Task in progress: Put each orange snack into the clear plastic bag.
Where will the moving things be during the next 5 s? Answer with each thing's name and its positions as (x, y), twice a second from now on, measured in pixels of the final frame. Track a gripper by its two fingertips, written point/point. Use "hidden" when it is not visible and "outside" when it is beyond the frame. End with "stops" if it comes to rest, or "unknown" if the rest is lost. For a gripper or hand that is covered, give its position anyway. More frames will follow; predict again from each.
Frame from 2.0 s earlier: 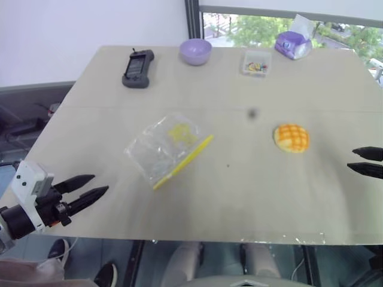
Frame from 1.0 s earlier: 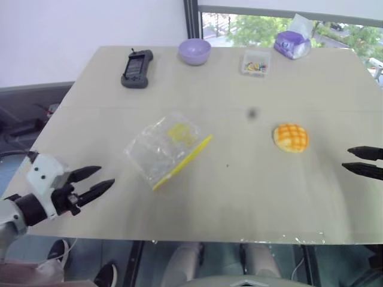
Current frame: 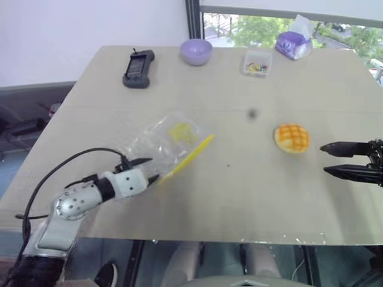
clear plastic bag with yellow zipper: (169, 149) (172, 148) (169, 149) (181, 135) (184, 128) (183, 124) (183, 124) (186, 124) (196, 123) (201, 123) (208, 123)
left gripper: (153, 158)/(160, 175) (163, 154)/(160, 159) (144, 166)/(154, 188) (154, 146)/(167, 167) (157, 142)/(164, 155) (155, 143)/(155, 145) (140, 130)/(146, 141) (145, 123)/(150, 138) (166, 119)/(166, 136) (176, 123)/(175, 134) (182, 130)/(181, 133)
right gripper: (320, 148)/(323, 169) (320, 146)/(322, 167) (318, 148)/(320, 168) (317, 147)/(318, 167) (316, 147)/(317, 166) (315, 146)/(316, 166) (312, 146)/(313, 165) (311, 145)/(311, 164) (311, 144)/(310, 162) (310, 142)/(309, 160) (309, 141)/(307, 158)

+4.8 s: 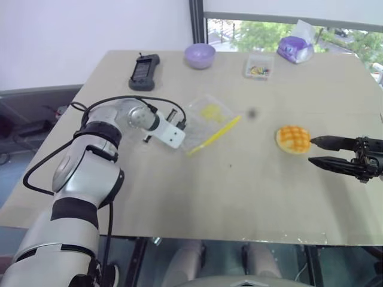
clear plastic bag with yellow zipper: (202, 123) (215, 123) (228, 135) (225, 133) (222, 131) (217, 129) (210, 131) (204, 130) (203, 127) (206, 126) (207, 126)
round orange bun: (291, 138) (299, 142) (289, 136) stops
left gripper: (177, 130)/(176, 133) (189, 132)/(188, 134) (198, 124)/(198, 126) (197, 120)/(197, 123) (196, 116)/(196, 120) (195, 117)/(196, 122) (197, 130)/(202, 142) (200, 138)/(209, 155) (197, 137)/(207, 152) (189, 133)/(200, 148) (187, 135)/(196, 146)
right gripper: (309, 141)/(308, 158) (308, 141)/(306, 158) (287, 134)/(280, 152) (268, 135)/(263, 152) (249, 136)/(247, 152) (238, 138)/(240, 143) (236, 129)/(238, 135) (232, 123)/(235, 128) (232, 120)/(233, 125) stops

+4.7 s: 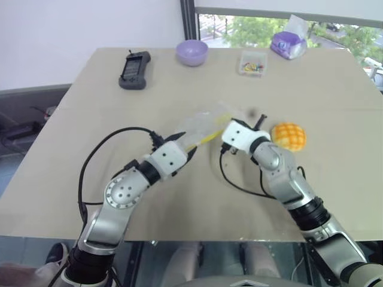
clear plastic bag with yellow zipper: (206, 126) (207, 126) (207, 127) (210, 125) (213, 124) (214, 125) (212, 126) (212, 121) stops
left gripper: (186, 132)/(197, 146) (188, 136)/(195, 146) (190, 140)/(193, 145) (191, 141)/(192, 144) (192, 140)/(193, 143) (193, 139)/(194, 142) stops
right gripper: (232, 118)/(231, 123) (231, 119)/(230, 123) (231, 120)/(230, 124) (241, 121)/(236, 130) (242, 119)/(234, 134) (216, 120)/(210, 135) (230, 114)/(224, 130) (233, 110)/(224, 124) (236, 116)/(226, 136) (233, 124)/(227, 137) (228, 127)/(225, 131)

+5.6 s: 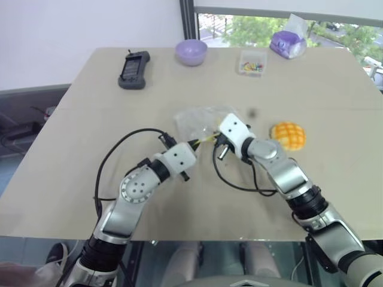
round orange bun: (289, 136) (289, 136) (289, 136) (289, 136) (289, 136) (289, 136) (288, 136) (282, 135) (277, 136) stops
left gripper: (199, 139)/(200, 142) (199, 139)/(200, 142) (202, 136)/(203, 139) (206, 135)/(207, 138) (204, 135)/(205, 138) (202, 135)/(203, 138) (200, 134)/(202, 138) stops
right gripper: (218, 129)/(214, 133) (214, 109)/(211, 136) (219, 110)/(216, 136) (226, 108)/(221, 134) (231, 112)/(226, 140) (238, 119)/(232, 150) (296, 99)/(275, 119) (301, 124)/(280, 130) (297, 117)/(277, 120) (291, 123)/(270, 131) (285, 129)/(265, 139)

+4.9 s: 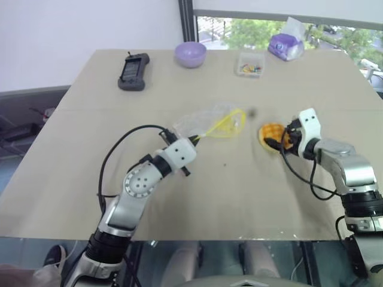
clear plastic bag with yellow zipper: (211, 123) (210, 124) (211, 124) (217, 126) (223, 128) (227, 129) (228, 130) (229, 130) (227, 130) (227, 128) (228, 117)
round orange bun: (275, 138) (275, 139) (243, 130) (237, 129) (232, 128) (230, 134) (230, 134) (230, 134) (230, 134) (229, 131) (228, 119)
left gripper: (199, 135)/(200, 139) (197, 137)/(199, 141) (198, 136)/(199, 140) (208, 138)/(209, 142) (217, 140)/(218, 143) (218, 138)/(219, 142) (219, 138)/(220, 141) (218, 138)/(219, 141) (218, 138)/(218, 141) (215, 134)/(215, 138) (202, 116)/(203, 120)
right gripper: (287, 127)/(264, 139) (279, 134)/(271, 138) (247, 123)/(241, 131) (241, 123)/(236, 130) (235, 122)/(232, 130) (250, 116)/(242, 129) (285, 118)/(278, 135) (266, 108)/(266, 127) (263, 116)/(263, 125) (263, 117)/(263, 120) (274, 101)/(274, 104)

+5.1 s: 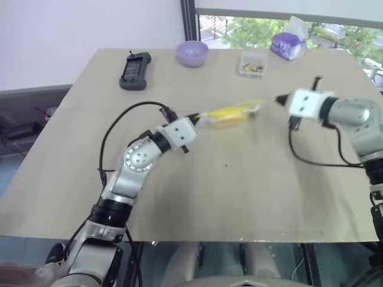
clear plastic bag with yellow zipper: (228, 115) (224, 120) (227, 126) (230, 132) (231, 133) (231, 133) (230, 121) (232, 103) (236, 130) (241, 134) (242, 135)
round orange bun: (228, 117) (222, 125) (224, 135) (225, 142) (226, 143) (226, 143) (229, 130) (240, 104) (243, 129) (247, 135) (247, 138)
left gripper: (199, 113)/(200, 117) (193, 105)/(195, 109) (201, 102)/(203, 106) (207, 100)/(209, 103) (209, 102)/(211, 105) (209, 103)/(211, 106) (206, 94)/(208, 97) (203, 95)/(205, 98) (211, 136)/(213, 139) (223, 135)/(225, 138) (226, 138)/(227, 141)
right gripper: (276, 98)/(276, 100) (287, 89)/(285, 99) (276, 101)/(271, 120) (269, 113)/(263, 139) (276, 128)/(270, 150) (262, 133)/(255, 146) (263, 121)/(260, 125) (267, 100)/(265, 104) (263, 132)/(259, 140) (250, 126)/(245, 147) (236, 124)/(233, 145)

